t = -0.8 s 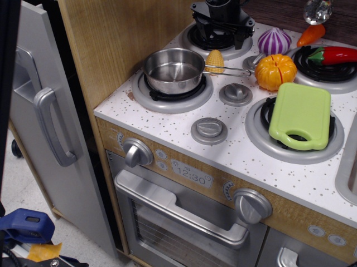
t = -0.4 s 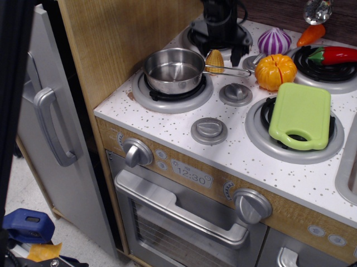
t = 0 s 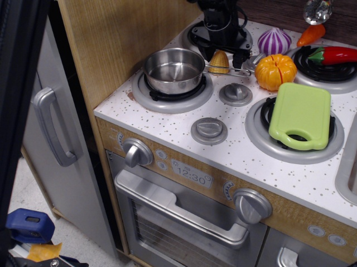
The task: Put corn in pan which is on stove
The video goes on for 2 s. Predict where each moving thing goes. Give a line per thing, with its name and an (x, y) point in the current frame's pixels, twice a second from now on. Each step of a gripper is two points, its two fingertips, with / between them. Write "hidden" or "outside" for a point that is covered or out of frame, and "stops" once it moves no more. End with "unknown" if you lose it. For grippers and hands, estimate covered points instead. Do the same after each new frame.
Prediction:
yellow toy corn: (219, 62) (216, 62) (212, 56) (205, 44) (199, 32)
black robot gripper: (207, 61)/(237, 70) (205, 61)/(230, 69) (201, 57)/(223, 64) (195, 46)/(218, 54) (190, 34)/(213, 43)

